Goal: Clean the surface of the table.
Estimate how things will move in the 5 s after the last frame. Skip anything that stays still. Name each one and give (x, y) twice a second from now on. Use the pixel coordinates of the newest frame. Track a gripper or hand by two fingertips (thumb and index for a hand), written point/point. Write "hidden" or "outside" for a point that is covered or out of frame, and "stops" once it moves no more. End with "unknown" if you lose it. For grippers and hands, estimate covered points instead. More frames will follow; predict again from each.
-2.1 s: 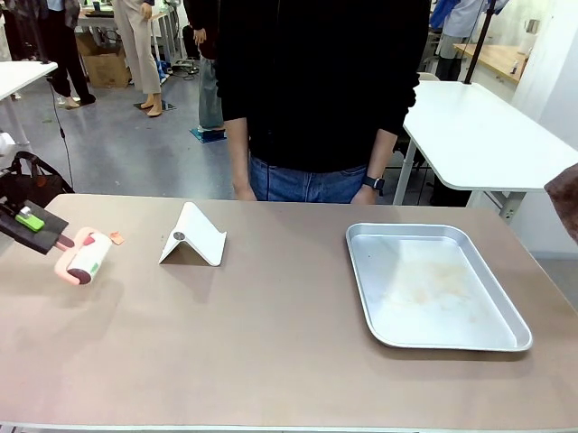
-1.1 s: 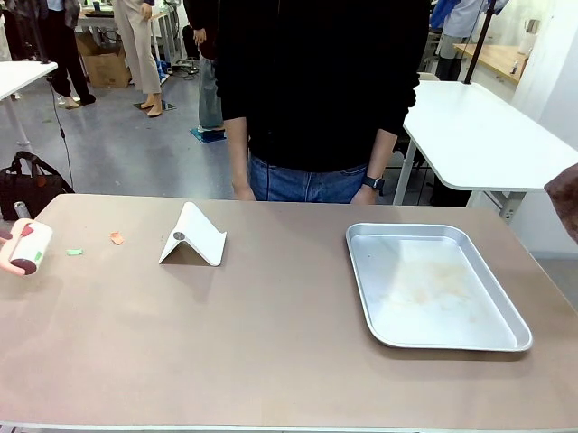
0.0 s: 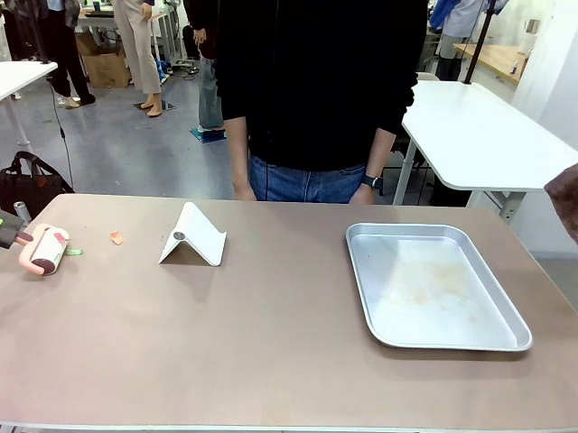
pink lint roller with black handle: (23, 241) (47, 237) (68, 233) (65, 228) (34, 229) (14, 229) (36, 230) (52, 233) (70, 232) (92, 232) (95, 229)
green paper scrap: (74, 252) hidden hidden (87, 243) (53, 242) (31, 242) (58, 245) (79, 242) (93, 235) hidden hidden
robot's left gripper: outside (27, 224)/(21, 230) (53, 222)/(48, 227) (47, 210)/(42, 215) outside outside (15, 215)/(10, 221) (30, 219)/(25, 225) (50, 219)/(45, 224) (88, 218)/(82, 223) (86, 218)/(80, 223)

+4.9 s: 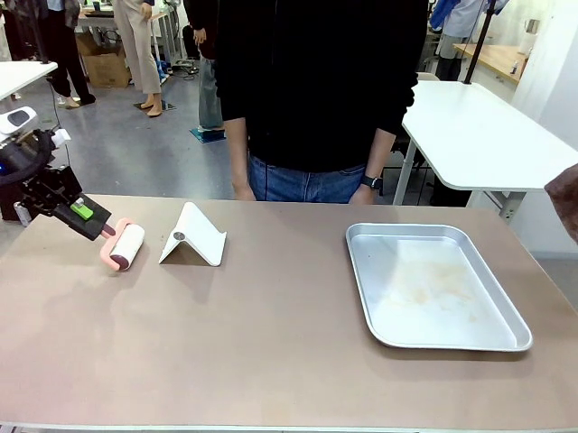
pink lint roller with black handle: (101, 233) (70, 214) (39, 221) (25, 235) (23, 237) (23, 237) (23, 237) (23, 237) (28, 234) (47, 203) (121, 160)
brown towel: (573, 200) (573, 200) (573, 200) (573, 200) (573, 200) (573, 200) (573, 200) (573, 200) (573, 199) (545, 181) (459, 171)
robot's left gripper: (90, 218)/(84, 223) (52, 200)/(47, 205) (6, 200)/(3, 206) outside outside outside outside outside outside (13, 184)/(9, 190) (104, 140)/(99, 147)
robot's right gripper: outside outside outside outside outside outside outside outside outside (566, 164)/(568, 158) (460, 150)/(460, 144)

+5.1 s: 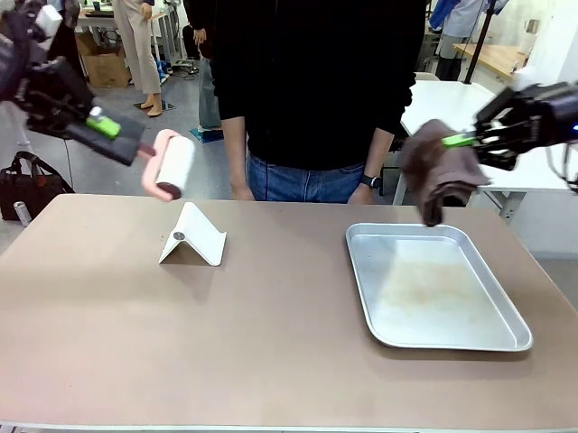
pink lint roller with black handle: (138, 152) (178, 168) (182, 183) (201, 204) (214, 207) (211, 215) (207, 219) (201, 221) stops
brown towel: (440, 170) (348, 208) (337, 213) (303, 216) (292, 235) (296, 245) (299, 252) (301, 262) (305, 265) stops
hand on the left: (253, 207)/(246, 221) (255, 207)/(247, 221) (256, 207)/(248, 220) (256, 206)/(248, 219) (256, 203)/(248, 217) (254, 201)/(247, 214) (253, 199)/(247, 211) (251, 198)/(245, 209) (250, 199)/(244, 212) (251, 203)/(245, 216) (251, 206)/(245, 218)
hand on the right: (347, 209)/(351, 223) (348, 209)/(352, 223) (348, 209)/(352, 223) (348, 207)/(352, 221) (346, 205)/(351, 219) (344, 202)/(349, 216) (341, 199)/(346, 213) (338, 198)/(342, 211) (338, 200)/(343, 214) (341, 204)/(346, 217) (344, 207)/(349, 220)
robot's left gripper: (125, 132)/(120, 140) (161, 155)/(155, 162) (165, 170)/(159, 176) (187, 188)/(181, 195) (207, 194)/(201, 200) (202, 206)/(196, 212) (198, 206)/(191, 211) (193, 207)/(186, 212) (189, 209)/(182, 214) stops
robot's right gripper: (435, 155)/(434, 149) (348, 196)/(346, 192) (341, 198)/(339, 195) (309, 202)/(308, 198) (289, 224)/(287, 220) (296, 230)/(294, 226) (299, 240)/(297, 236) (302, 248)/(300, 245) (316, 254)/(313, 251) stops

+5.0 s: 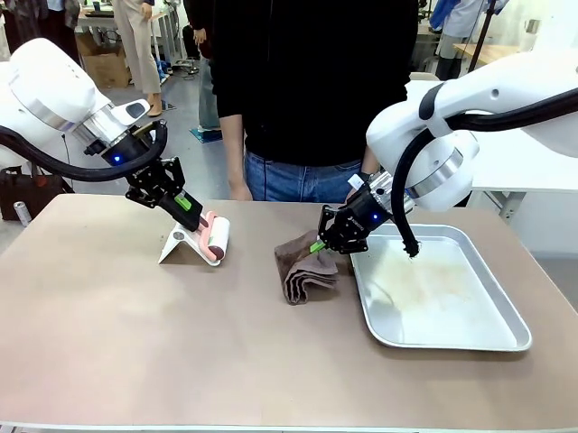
brown towel: (306, 266) (306, 266) (306, 266) (306, 266) (306, 268) (311, 270) (315, 272) stops
robot's left gripper: (190, 210)/(182, 215) (189, 212)/(182, 216) (187, 212)/(180, 216) (187, 212)/(180, 217) (186, 206)/(163, 223) (185, 204)/(156, 224) (181, 195)/(153, 216) (167, 168)/(141, 192) (123, 160)/(102, 191) (56, 197)/(43, 232) (11, 193)/(19, 235)
robot's right gripper: (315, 255)/(312, 252) (315, 255)/(312, 253) (314, 256)/(311, 254) (314, 257)/(310, 254) (318, 260)/(307, 250) (329, 265)/(302, 242) (332, 262)/(303, 238) (356, 231)/(323, 214) (401, 216)/(370, 190) (502, 245)/(477, 205) (541, 257)/(538, 201)

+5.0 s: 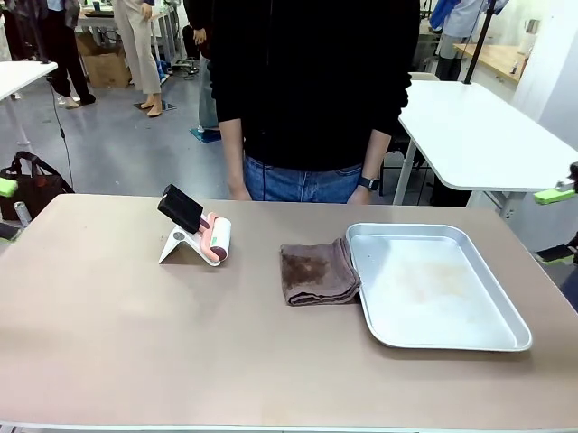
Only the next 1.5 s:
robot's left gripper: (11, 193)/(19, 235) outside/(1, 221) outside/(6, 224) outside/(5, 224)
robot's right gripper: (541, 257)/(538, 201) (548, 251)/(555, 191) stops

